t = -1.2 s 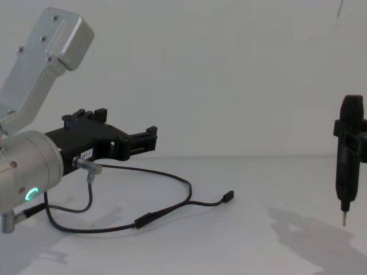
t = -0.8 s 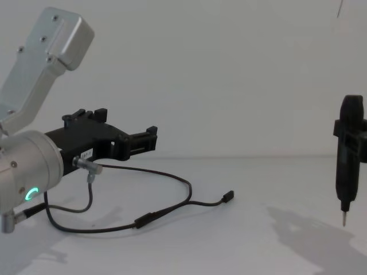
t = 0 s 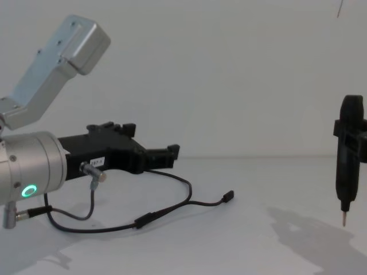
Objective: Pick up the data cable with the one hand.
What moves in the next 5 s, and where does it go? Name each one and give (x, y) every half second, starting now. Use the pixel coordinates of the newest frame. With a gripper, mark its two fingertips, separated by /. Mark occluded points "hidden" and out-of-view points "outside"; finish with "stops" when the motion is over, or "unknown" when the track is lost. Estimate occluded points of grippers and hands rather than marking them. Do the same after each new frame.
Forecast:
black data cable: (136, 199) (136, 199) (136, 199) (136, 199) (137, 200) (141, 200) (147, 198) (150, 199) (153, 199) stops
black electric screwdriver: (349, 155) (349, 155) (349, 155) (349, 155) (349, 155) (349, 155) (347, 151) (337, 132) (327, 113) (317, 99) (310, 107)
left gripper: (175, 152)/(131, 129) (189, 191)/(153, 167) (200, 221)/(172, 197) (207, 226)/(185, 205) (208, 220)/(192, 206) (207, 212)/(202, 205) (211, 196)/(208, 191) (213, 196)/(211, 190) (216, 196)/(214, 190) stops
right gripper: (338, 129)/(351, 126) (338, 129)/(351, 126) (338, 129)/(351, 126) (338, 129)/(351, 126) (338, 129)/(351, 126) (338, 129)/(351, 126) (337, 125)/(349, 122) (328, 105)/(341, 104) (319, 86)/(333, 86) (310, 71)/(325, 73) (303, 79)/(318, 80)

